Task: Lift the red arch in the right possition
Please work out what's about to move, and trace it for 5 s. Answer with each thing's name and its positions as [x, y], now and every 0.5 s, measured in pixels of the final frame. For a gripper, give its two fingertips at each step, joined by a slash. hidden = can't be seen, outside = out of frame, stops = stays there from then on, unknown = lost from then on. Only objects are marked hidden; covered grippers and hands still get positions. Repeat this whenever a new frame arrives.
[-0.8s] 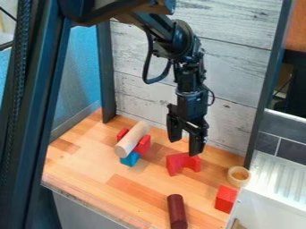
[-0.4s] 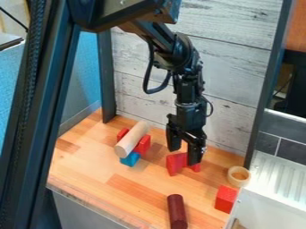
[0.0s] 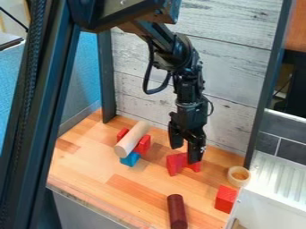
red arch block: [183, 163] [183, 163] [184, 164] [187, 165] [188, 165] [185, 167] [178, 159] [177, 157] [177, 160] [179, 162] [181, 163]
black robot gripper: [176, 148]/[193, 163] [176, 150]/[188, 166] [178, 153]/[186, 169] [183, 159]/[189, 170] [184, 161]/[190, 169] [179, 160]/[187, 169] [169, 149]/[181, 160] [168, 146]/[181, 157] [169, 150]/[182, 161] [170, 152]/[184, 164] [172, 154]/[186, 164]

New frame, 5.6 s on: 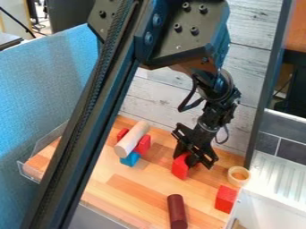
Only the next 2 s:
red arch block: [184, 164] [179, 163] [174, 161] [171, 159] [170, 156]
black robot gripper: [175, 157]/[188, 165] [170, 154]/[184, 164] [165, 152]/[179, 163] [161, 147]/[176, 161] [158, 140]/[173, 161]

